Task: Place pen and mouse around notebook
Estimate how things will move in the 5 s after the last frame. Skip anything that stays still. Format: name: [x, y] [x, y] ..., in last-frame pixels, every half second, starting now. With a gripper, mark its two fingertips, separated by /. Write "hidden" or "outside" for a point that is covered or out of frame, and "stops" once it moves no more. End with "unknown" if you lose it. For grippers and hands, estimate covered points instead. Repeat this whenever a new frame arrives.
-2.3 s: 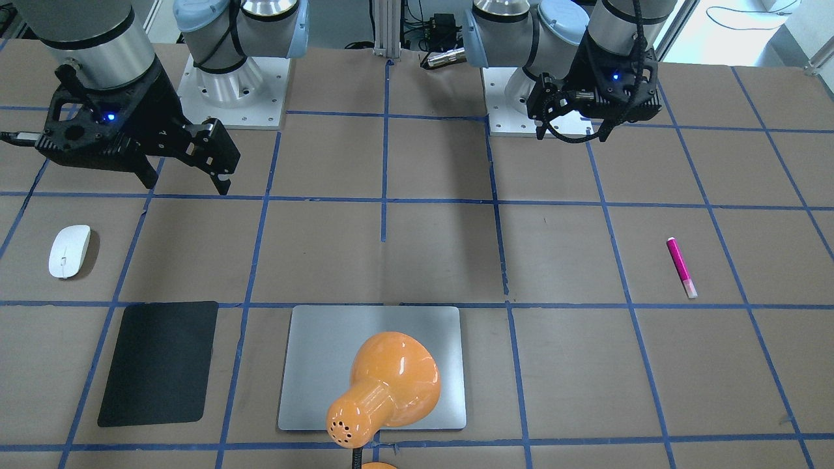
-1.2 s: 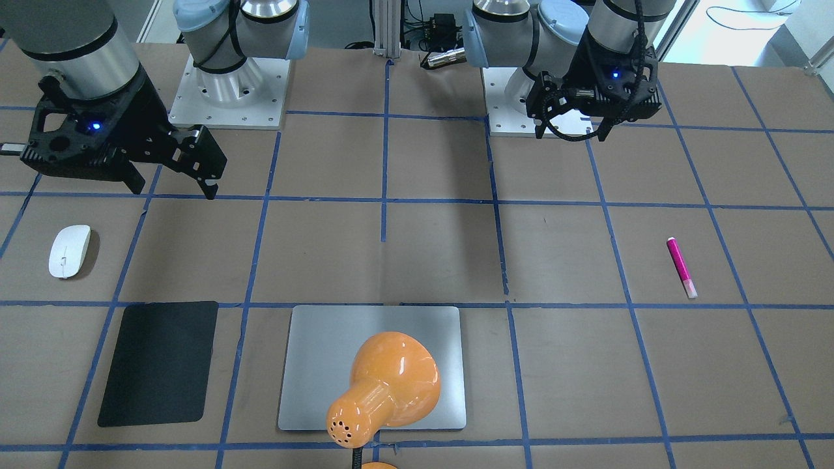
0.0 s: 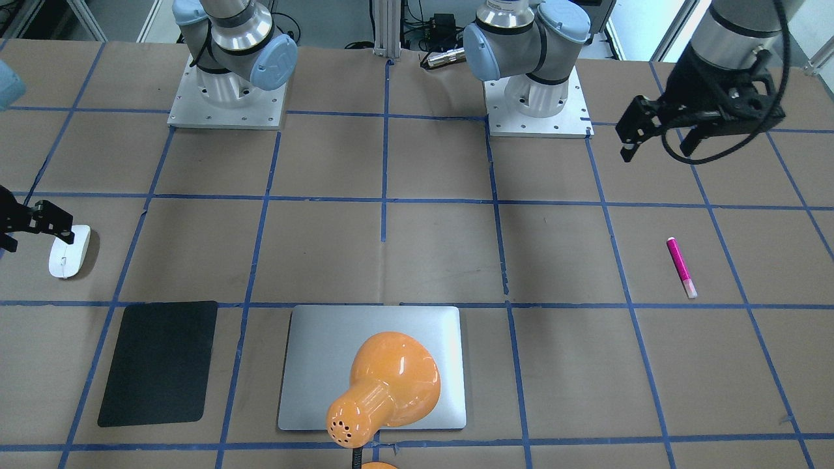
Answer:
white computer mouse: [69, 250] [69, 250] [69, 250] [65, 253] [58, 257] [76, 282] [113, 321] [150, 361] [160, 367] stops
pink pen: [682, 267] [682, 267] [682, 267] [682, 267] [682, 267] [682, 267] [682, 267] [682, 267] [684, 269] [675, 273] [617, 282]
robot's left gripper: [681, 155]/[626, 160] [748, 179]/[697, 183] [755, 207]/[709, 208] [751, 236]/[709, 237] [732, 249]/[694, 253] [707, 254]/[671, 259] [703, 265]/[669, 270] [699, 270]/[669, 274] [685, 275]/[675, 277] [687, 279]/[681, 281] [644, 292]/[638, 295]
robot's right gripper: [71, 240]/[18, 247] [80, 251]/[32, 256] [91, 252]/[45, 258] [93, 251]/[56, 255] [87, 252]/[56, 256] [93, 284]/[58, 288] [148, 360]/[111, 365] [177, 366]/[142, 372] [184, 361]/[144, 367] [179, 351]/[124, 357] [192, 290]/[132, 293]

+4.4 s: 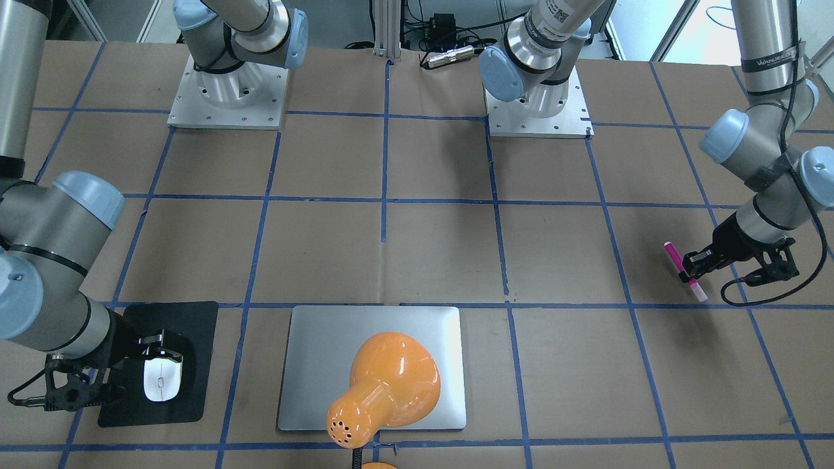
pink pen: [685, 271] [627, 280] [569, 289] [499, 280] [434, 272] [400, 269] [373, 267] stops
robot's left gripper: [686, 278]/[680, 280] [656, 290]/[650, 293] [574, 295]/[569, 299] [502, 288]/[496, 294] [441, 274]/[436, 280] [398, 270]/[394, 276] [380, 269]/[376, 275] [381, 267]/[378, 274] [403, 250]/[383, 283] [474, 250]/[441, 278] [578, 241]/[533, 255]
robot's right gripper: [180, 355]/[126, 362] [187, 304]/[127, 307] [226, 219]/[164, 215] [232, 160]/[164, 155] [253, 178]/[181, 176] [254, 192]/[183, 190] stops

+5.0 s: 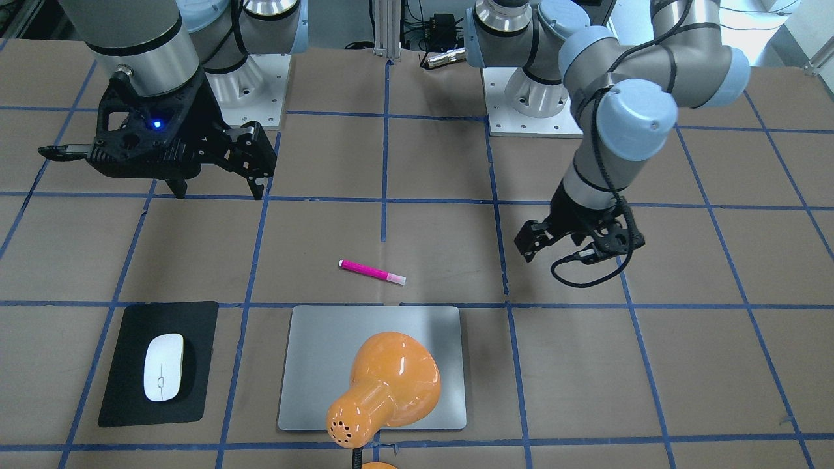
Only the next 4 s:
robot's left gripper: [570, 243]/[526, 257] [654, 210]/[605, 218] [634, 166]/[582, 170] [609, 149]/[554, 149] [607, 145]/[551, 145] stops
robot's right gripper: [257, 193]/[187, 192] [254, 196]/[183, 195] [254, 196]/[183, 194] [255, 196]/[184, 194] [254, 196]/[183, 195] [253, 196]/[182, 195] [253, 196]/[182, 195] [242, 198]/[170, 197] [193, 220]/[126, 217]

